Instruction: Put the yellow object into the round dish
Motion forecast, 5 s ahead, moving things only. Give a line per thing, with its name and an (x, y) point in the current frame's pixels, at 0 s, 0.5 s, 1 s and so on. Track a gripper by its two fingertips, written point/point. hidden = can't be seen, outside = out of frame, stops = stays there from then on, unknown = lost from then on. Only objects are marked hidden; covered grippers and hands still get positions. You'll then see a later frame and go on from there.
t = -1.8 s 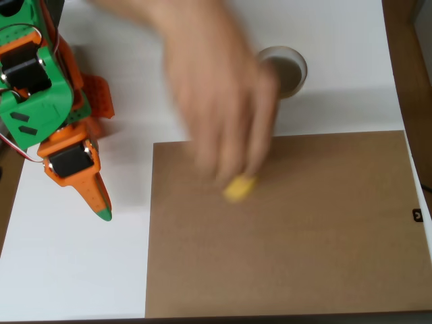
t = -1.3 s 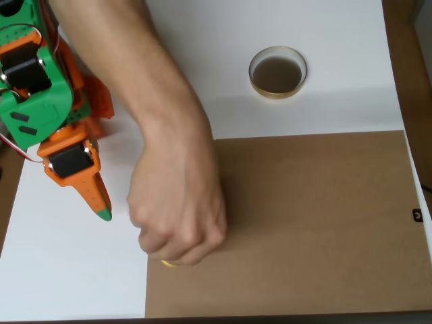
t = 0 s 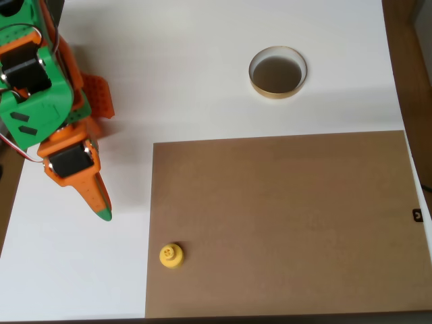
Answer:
gripper: (110, 215)/(110, 218) (116, 213)/(116, 215) (127, 207)/(128, 208) (154, 172)/(159, 170) (121, 208)/(125, 210) (98, 221)/(98, 224) (100, 221)/(101, 226) (101, 221)/(102, 230) (101, 221)/(102, 231) (101, 221)/(102, 232) (99, 222)/(99, 234)

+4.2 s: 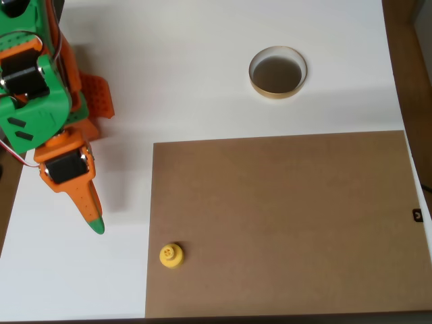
gripper: (101, 221)/(102, 232) (99, 222)/(99, 233) (97, 222)/(98, 235) (97, 217)/(101, 229) (106, 219)/(112, 235) (125, 223)/(136, 242) (140, 231)/(150, 247) (152, 241)/(165, 262) (165, 229)/(184, 256) (163, 235)/(184, 265) (163, 238)/(182, 268)

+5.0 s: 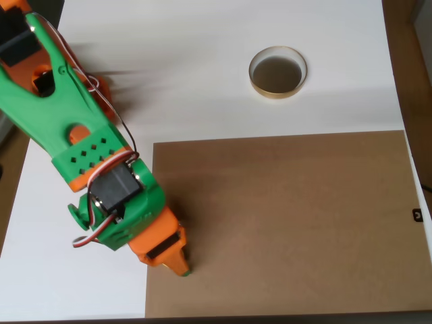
yellow cylindrical peg: hidden hidden hidden hidden (211, 165) (235, 134) (261, 102) (277, 77) (278, 74) (278, 71) (279, 69)
gripper: (163, 238)/(182, 268) (166, 245)/(173, 257) (168, 245)/(175, 257) (179, 218)/(188, 228) (192, 184)/(203, 191) (231, 134)/(245, 137) (254, 106)/(269, 105) (270, 83)/(284, 80) (269, 61)/(282, 57) (268, 65)/(280, 62) (274, 65)/(294, 60)

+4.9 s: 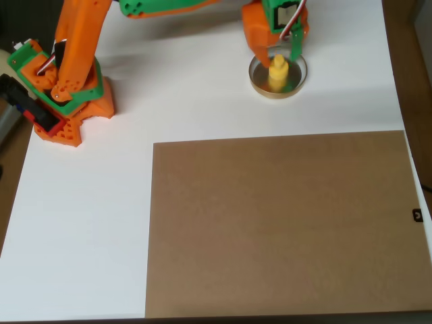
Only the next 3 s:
gripper: (272, 66)/(287, 62) (283, 65)/(315, 57) (282, 124)/(321, 127) (195, 215)/(219, 236) (142, 245)/(151, 270) (135, 240)/(142, 262) (128, 238)/(133, 260)

